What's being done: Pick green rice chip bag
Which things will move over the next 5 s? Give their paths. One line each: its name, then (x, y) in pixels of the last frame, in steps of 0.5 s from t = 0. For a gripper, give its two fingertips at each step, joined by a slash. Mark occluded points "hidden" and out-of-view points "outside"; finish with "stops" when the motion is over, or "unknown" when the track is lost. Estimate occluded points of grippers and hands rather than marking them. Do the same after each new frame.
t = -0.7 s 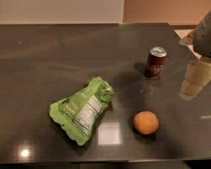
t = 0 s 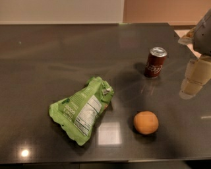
green rice chip bag: (82, 109) (82, 109) (82, 109) (82, 109) (82, 109) (82, 109) (83, 111) (83, 114) (83, 114) (82, 112) (80, 108)
robot gripper: (185, 96)/(180, 41) (172, 95)/(163, 44) (158, 93)/(145, 47) (141, 97)/(126, 53) (122, 103)/(106, 61) (109, 113)/(96, 73) (101, 117)/(90, 81) (96, 114)/(88, 86) (93, 110)/(88, 91) (91, 106)/(87, 95) (90, 102)/(86, 93)

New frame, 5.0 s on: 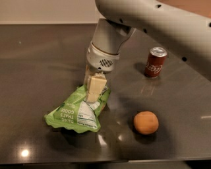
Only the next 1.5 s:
green rice chip bag: (80, 108) (79, 92) (78, 77) (77, 66)
robot gripper: (90, 102)/(86, 93) (89, 87)/(85, 78) (88, 72)/(84, 63) (87, 61)/(83, 53)

